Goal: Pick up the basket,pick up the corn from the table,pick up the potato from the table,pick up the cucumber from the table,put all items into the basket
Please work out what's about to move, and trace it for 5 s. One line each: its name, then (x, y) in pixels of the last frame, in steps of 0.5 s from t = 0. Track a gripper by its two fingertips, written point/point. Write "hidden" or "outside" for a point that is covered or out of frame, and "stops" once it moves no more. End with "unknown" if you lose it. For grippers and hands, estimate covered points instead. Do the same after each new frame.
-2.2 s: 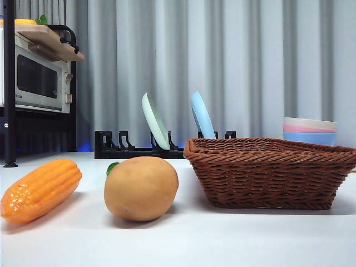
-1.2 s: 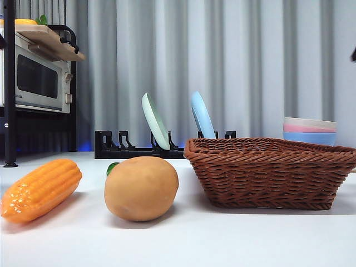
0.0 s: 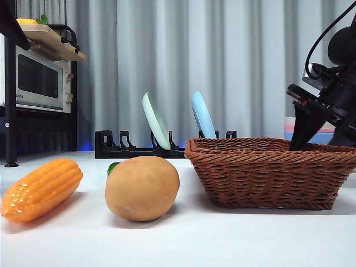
brown wicker basket: (271, 172) (280, 142) (285, 75) (287, 69) (261, 87) (198, 83) (209, 82) (220, 84) (225, 84) (222, 84) (204, 84)
green cucumber: (129, 172) (129, 172) (128, 173) (121, 150) (128, 66) (187, 47) (194, 75) (204, 85) (211, 86) (207, 85) (191, 85)
orange-yellow corn cob: (41, 191) (41, 191) (41, 191) (41, 191) (41, 191) (41, 191) (41, 191) (41, 191) (37, 186) (32, 180) hidden
left gripper: (0, 62)/(28, 48) (29, 96)/(63, 74) (93, 147)/(124, 139) (99, 153)/(121, 147) (106, 70)/(132, 69) (163, 50)/(192, 51) outside outside (8, 164)/(63, 173) (19, 179)/(63, 188) outside
right gripper: (289, 153)/(318, 157) (297, 115)/(307, 112) (311, 48)/(320, 47) (315, 40)/(324, 39) (288, 61)/(297, 59) (229, 62)/(238, 61) (240, 63)/(249, 62) (250, 65)/(259, 64) (256, 66)/(264, 65) (252, 66)/(261, 64) (236, 63)/(244, 62)

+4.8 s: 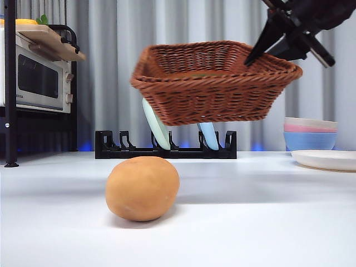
brown wicker basket: (214, 83) (188, 85) (194, 86) (242, 83) (250, 82) (251, 82) (217, 80) (193, 79) (195, 84) (190, 151) (189, 172)
green cucumber: (199, 85) (178, 85) (184, 86) (232, 86) (241, 86) (241, 86) hidden hidden (179, 87) hidden hidden
orange-yellow corn cob: hidden (152, 56) (166, 70) (216, 72) (226, 72) (226, 72) (190, 66) (166, 63) (170, 70) (172, 135) (173, 156)
tan potato: (142, 189) (142, 189) (142, 189) (142, 189) (142, 189) (125, 190) hidden (204, 20) (217, 65) (214, 137) (213, 160)
left gripper: outside (138, 58)/(172, 55) (126, 41)/(169, 15) (74, 50)/(116, 4) (115, 148)/(171, 133) (108, 180)/(160, 190) outside (176, 6)/(214, 0) outside outside outside
right gripper: (245, 65)/(254, 63) (220, 62)/(229, 60) (227, 63)/(236, 61) (273, 64)/(282, 63) (281, 65)/(290, 63) (282, 65)/(291, 63) (249, 62)/(258, 60) (228, 59)/(237, 58) (234, 61)/(243, 61) (232, 125)/(241, 126) (233, 75)/(255, 90)

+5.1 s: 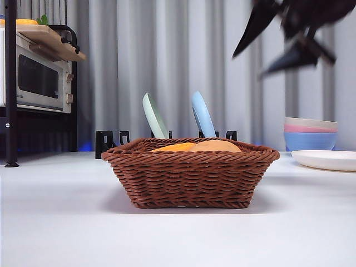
right gripper: (233, 57)/(259, 76) (299, 14)/(327, 14) (335, 16)/(353, 24) (341, 19)/(355, 31) (341, 19)/(355, 31) (341, 19)/(355, 31) (341, 19)/(355, 31) (341, 19)/(355, 31) (341, 19)/(355, 31) (343, 16)/(355, 27) outside

